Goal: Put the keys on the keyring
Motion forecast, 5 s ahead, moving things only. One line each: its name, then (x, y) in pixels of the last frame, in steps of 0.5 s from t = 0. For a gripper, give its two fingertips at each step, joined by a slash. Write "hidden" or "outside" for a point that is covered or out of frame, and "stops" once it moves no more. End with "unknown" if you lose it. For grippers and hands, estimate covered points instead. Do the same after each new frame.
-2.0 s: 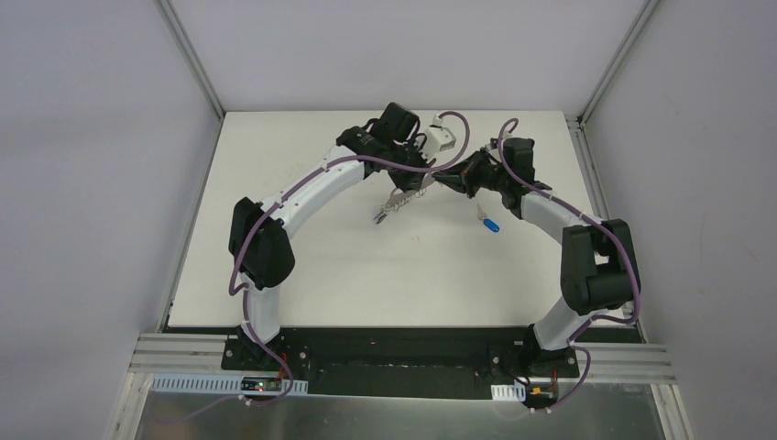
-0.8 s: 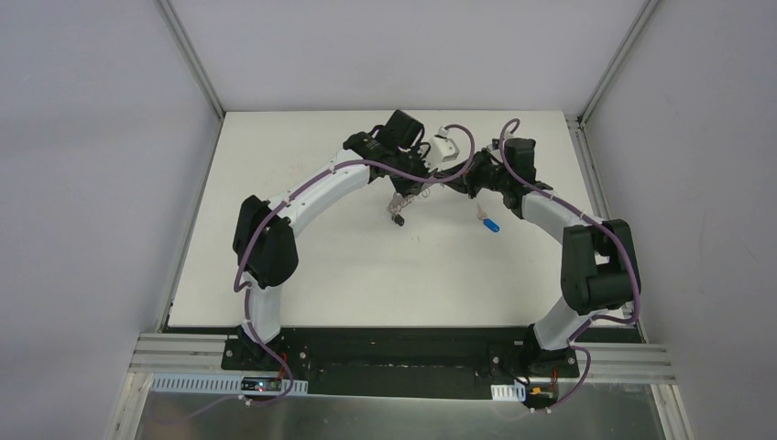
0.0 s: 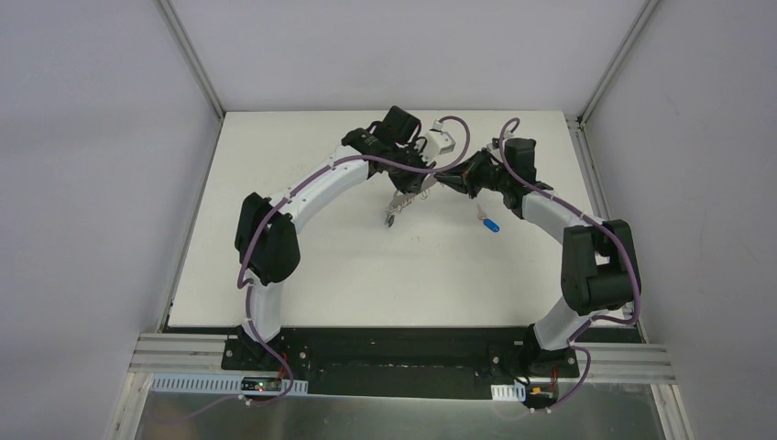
metal keyring plate: (412, 191) (414, 189) (418, 188) (421, 186) (426, 176) (426, 169) stops
black-headed key: (390, 220) hidden hidden hidden (402, 204) (399, 196) hidden hidden hidden (399, 186) (401, 188)
left gripper: (409, 193)/(416, 192) (412, 205)/(420, 204) (415, 218)/(423, 218) (418, 231)/(427, 232) (427, 204)/(437, 200) (431, 189)/(439, 185) (433, 183)/(439, 178) (434, 179)/(438, 174) (431, 175)/(434, 173) stops
right gripper: (433, 175)/(435, 179) (436, 174)/(437, 178) (439, 173)/(440, 176) (441, 172)/(443, 175) (448, 166)/(449, 170) stops

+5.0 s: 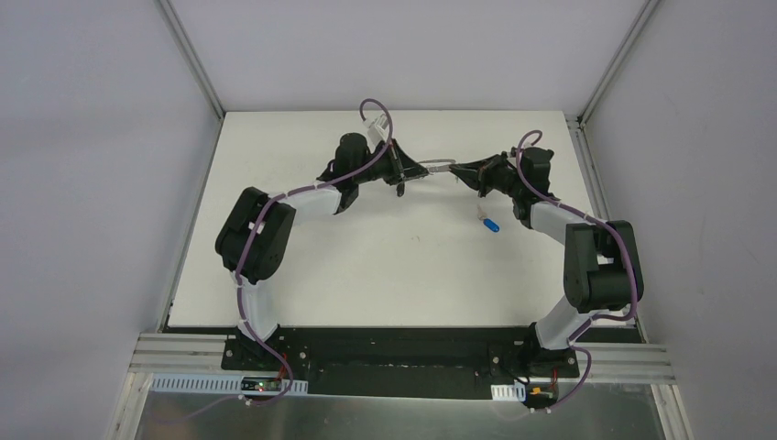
metal keyring plate: (429, 168) (407, 183) (404, 199) (409, 222) (413, 239) (413, 244) stops
black-headed key: (401, 188) (386, 200) (385, 210) (391, 224) hidden hidden hidden hidden (429, 252) hidden hidden
green-tagged key: hidden hidden (420, 222) (420, 240) (415, 258) (414, 261) (416, 258) (405, 251) (398, 247) (400, 252) (402, 255)
left gripper: (427, 174)/(430, 171) (418, 183)/(420, 181) (406, 191)/(409, 190) (403, 211)/(406, 210) (406, 226)/(410, 224) (408, 227)/(412, 225) (408, 228)/(412, 225) (409, 222)/(414, 219) (409, 222)/(414, 218) (410, 227)/(414, 224) (410, 233)/(414, 230)
right gripper: (448, 165)/(449, 169) (444, 174)/(446, 179) (446, 168)/(448, 174) (429, 188)/(430, 194) (413, 217)/(414, 222) (412, 228)/(413, 233) (412, 230)/(414, 234) (417, 232)/(418, 235) stops

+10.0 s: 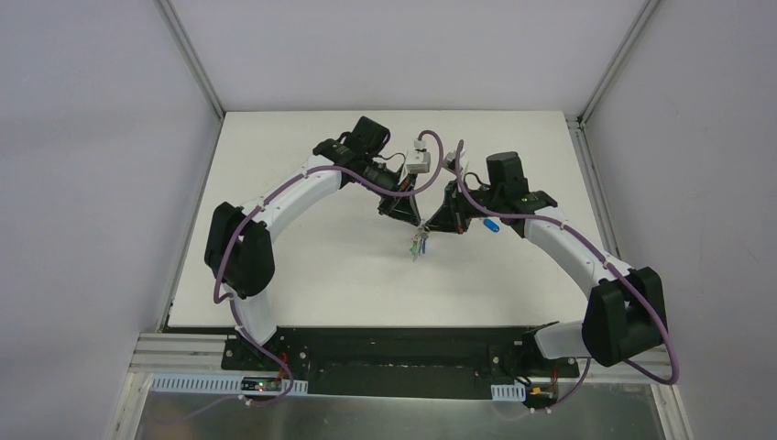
metal keyring plate: (419, 242) (418, 239) (416, 237) (413, 234) (414, 233) (416, 231) (416, 230) (414, 228) (411, 226) (411, 225) (419, 225)
black-headed key: hidden hidden (431, 238) (439, 247) hidden hidden (438, 253) (437, 251) hidden hidden hidden
green-tagged key: (414, 249) (412, 245) (408, 241) (399, 237) (397, 233) (400, 229) (403, 225) (401, 223) hidden hidden (396, 219)
blue-tagged key: (424, 247) (423, 245) (425, 243) (431, 245) (429, 246) (429, 246) (430, 249) (429, 250) (431, 248) (436, 245) (443, 240)
left gripper: (418, 226)/(421, 224) (420, 224)/(423, 222) (421, 223)/(425, 221) (418, 226)/(425, 224) (416, 227)/(423, 226) (415, 225)/(422, 225) (414, 224)/(421, 224) (415, 221)/(421, 220) (414, 214)/(418, 212) (411, 206)/(415, 205) (415, 205)/(418, 202)
right gripper: (424, 226)/(426, 230) (425, 223)/(427, 226) (426, 220)/(428, 224) (427, 221)/(428, 224) (426, 221)/(427, 225) (425, 221)/(427, 224) (424, 220)/(425, 224) (424, 219)/(426, 222) (429, 210)/(431, 215) (433, 201)/(434, 206) (423, 203)/(425, 207)

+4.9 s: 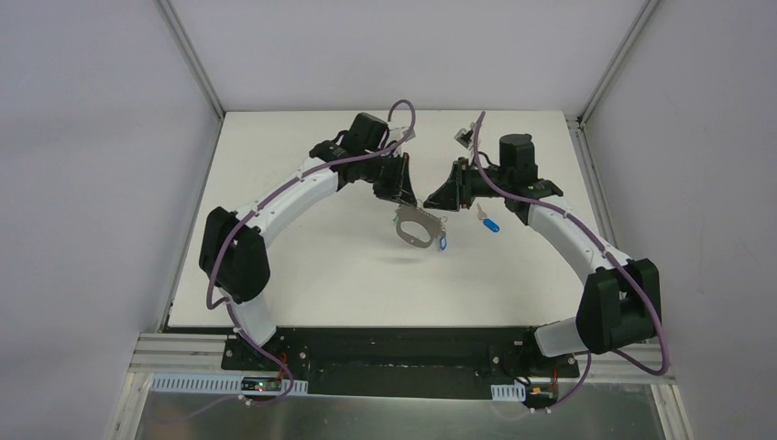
metal keyring plate: (418, 226) (421, 223) (422, 223) (422, 222) (419, 230) (415, 238) (412, 242) (413, 242) (418, 236) (424, 218) (426, 209)
green-tagged key: (396, 220) (397, 218) (399, 219) (400, 220) (403, 232) (407, 244) (409, 248) (409, 246) (410, 248) hidden (418, 210)
blue-tagged key: (442, 242) (445, 236) (442, 234) (445, 233) (433, 242) (421, 251) (414, 256) hidden (425, 245) (437, 231) (436, 223)
left gripper: (414, 205)/(418, 203) (416, 203)/(419, 201) (416, 203)/(419, 201) (416, 203)/(419, 201) (416, 209)/(419, 206) (415, 214)/(419, 212) (416, 219)/(419, 217) (417, 223)/(420, 220) (421, 218)/(424, 215) (429, 202)/(433, 198) (432, 192)/(435, 188)
right gripper: (424, 203)/(425, 208) (421, 202)/(424, 205) (419, 201)/(421, 205) (419, 200)/(421, 203) (418, 209)/(421, 213) (418, 218)/(420, 222) (418, 224)/(420, 227) (418, 224)/(420, 228) (423, 218)/(424, 221) (431, 201)/(433, 205) (435, 192)/(437, 195)

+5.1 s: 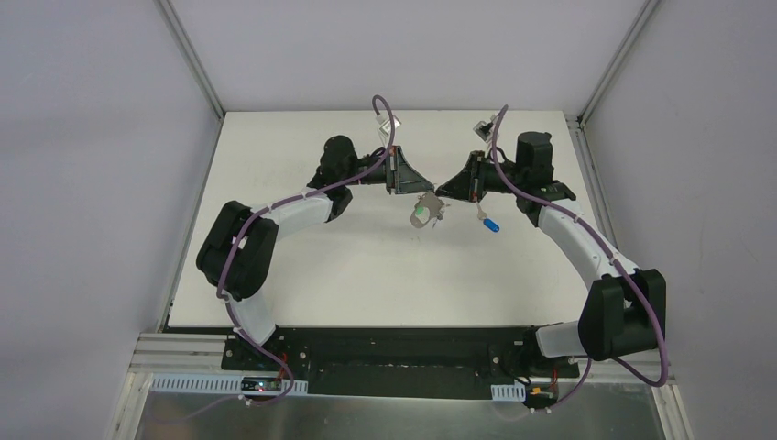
metal keyring plate: (426, 210) (427, 215) (419, 241) (419, 250) (420, 254) (424, 256) (429, 259) (444, 253) (456, 247) (454, 248) (441, 256)
black-headed key: (439, 215) (433, 218) (429, 237) (429, 243) (430, 246) hidden hidden (435, 248) hidden (444, 244) hidden
green-tagged key: (420, 213) (424, 216) (415, 246) hidden hidden hidden hidden hidden hidden hidden hidden
blue-tagged key: (435, 222) (431, 222) (424, 248) (425, 257) (427, 261) (427, 261) (430, 264) hidden hidden (448, 257) (437, 267)
left gripper: (432, 191)/(435, 187) (430, 197)/(432, 193) (412, 220)/(415, 215) (411, 230)/(415, 225) (415, 236)/(419, 231) (410, 225)/(414, 221) (403, 216)/(406, 212) (393, 216)/(397, 212) (396, 216)/(400, 213) (404, 221)/(409, 219) (418, 231)/(422, 227)
right gripper: (435, 191)/(437, 194) (435, 198)/(436, 202) (425, 225)/(427, 229) (422, 233)/(425, 237) (422, 236)/(425, 239) (428, 238)/(431, 241) (434, 240)/(436, 244) (444, 236)/(446, 240) stops

